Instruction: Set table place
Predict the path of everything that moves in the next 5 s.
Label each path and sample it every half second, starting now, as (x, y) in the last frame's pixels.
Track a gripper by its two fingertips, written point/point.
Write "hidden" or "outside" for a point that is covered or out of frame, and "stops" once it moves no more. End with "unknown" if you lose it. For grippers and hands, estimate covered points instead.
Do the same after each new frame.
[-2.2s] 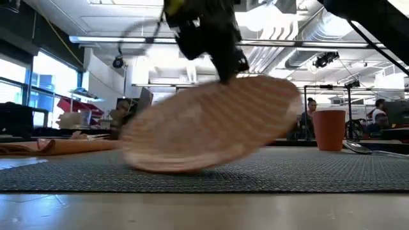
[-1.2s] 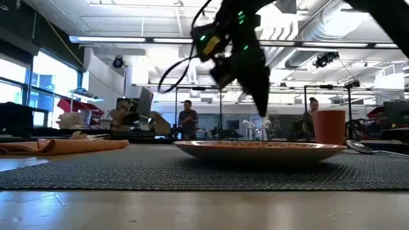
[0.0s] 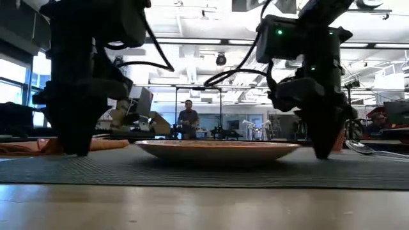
orange patterned plate: (217, 151) (209, 151) stops
orange cup: (329, 130) (329, 130) (329, 130) (326, 129) (314, 125) (302, 124) stops
orange-handled spoon: (382, 152) (382, 152) (382, 152) (382, 152) (382, 152) (382, 152) (382, 152) (382, 152) (381, 152) (385, 143) (370, 141)
left gripper: (83, 156)/(72, 154) (91, 120)/(82, 119) (120, 66)/(112, 77) (139, 56)/(132, 69) (147, 61)/(139, 73) (150, 63)/(141, 75) (150, 63)/(142, 75) (151, 63)/(142, 75) (152, 63)/(143, 74) (152, 62)/(144, 73) (152, 57)/(144, 70)
right gripper: (320, 159)/(325, 158) (298, 114)/(303, 114) (305, 95)/(312, 95) (310, 113)/(318, 110) (306, 115)/(310, 113) (293, 112)/(298, 110) (302, 96)/(311, 89) (348, 101)/(366, 95) (373, 147)/(391, 148) (384, 146)/(393, 145) (368, 140)/(374, 140)

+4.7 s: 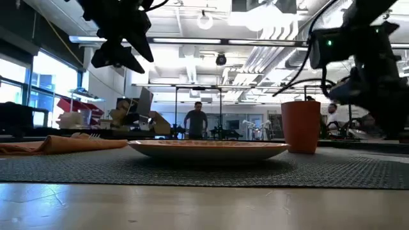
orange patterned plate: (209, 151) (206, 151) (203, 151) stops
orange-handled spoon: (389, 137) (357, 144) (326, 151) (294, 158) stops
left gripper: (153, 61)/(144, 73) (152, 54)/(145, 67) (151, 46)/(145, 62) (150, 39)/(146, 56) (152, 38)/(147, 56) (153, 37)/(149, 55) (154, 36)/(150, 54) (155, 35)/(151, 54) (155, 35)/(151, 54) (156, 34)/(152, 53) (160, 28)/(156, 48)
right gripper: (390, 138)/(396, 137) (352, 141)/(359, 142) (314, 143)/(322, 147) (276, 146)/(284, 151) (349, 129)/(354, 133) (408, 115)/(408, 118) outside outside outside outside outside

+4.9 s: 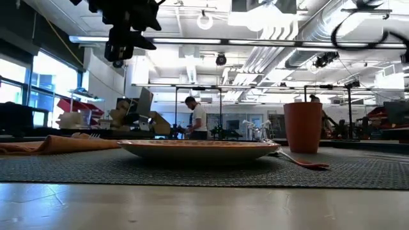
orange-handled knife: (401, 159) (401, 159) (401, 160) (399, 161) (399, 161) (403, 161) (401, 160) (385, 151) (347, 153) (336, 157) (334, 161)
left gripper: (160, 29)/(156, 49) (158, 25)/(154, 46) (159, 19)/(154, 41) (162, 15)/(157, 37) (161, 14)/(157, 37) (160, 14)/(157, 36) (160, 14)/(157, 36) (160, 14)/(157, 36) (160, 14)/(157, 36) (148, 25)/(143, 46) (133, 40)/(126, 58)
right gripper: outside outside outside outside outside (407, 136)/(408, 136) (408, 156)/(408, 157) (378, 150)/(382, 151) (327, 149)/(331, 149) (304, 139)/(319, 146) (289, 127)/(318, 142)

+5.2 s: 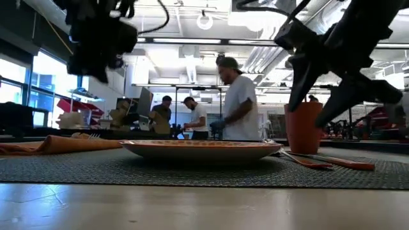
orange cloth napkin: (59, 145) (59, 145) (59, 146) (59, 146) (59, 146) (60, 146) (67, 143) (71, 146) (68, 149) (65, 152) (63, 154)
left gripper: (120, 66)/(107, 83) (72, 141)/(56, 140) (74, 145)/(63, 144) (86, 127)/(81, 127) (79, 137)/(67, 137) (71, 148)/(59, 145) (85, 126)/(80, 126) (98, 120)/(91, 120) outside outside outside
right gripper: (289, 112)/(316, 127) (287, 108)/(313, 123) (287, 109)/(313, 123) (288, 109)/(313, 123) (288, 109)/(313, 123) (286, 108)/(310, 123) (285, 108)/(309, 123) (289, 101)/(312, 116) (314, 73)/(333, 88) (339, 44)/(353, 60) (357, 25)/(366, 38)

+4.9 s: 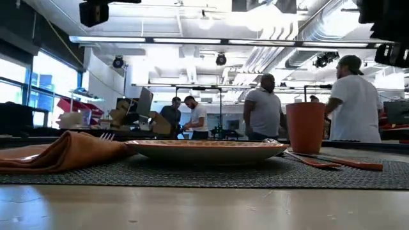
left gripper: outside outside outside outside outside outside outside (109, 10)/(111, 19) (107, 34)/(110, 43) (106, 53)/(110, 61) (106, 56)/(109, 61)
right gripper: (359, 22)/(370, 37) (351, 36)/(351, 42) (339, 36)/(338, 40) (334, 42)/(333, 47) (328, 49)/(327, 53) (324, 54)/(323, 58) stops

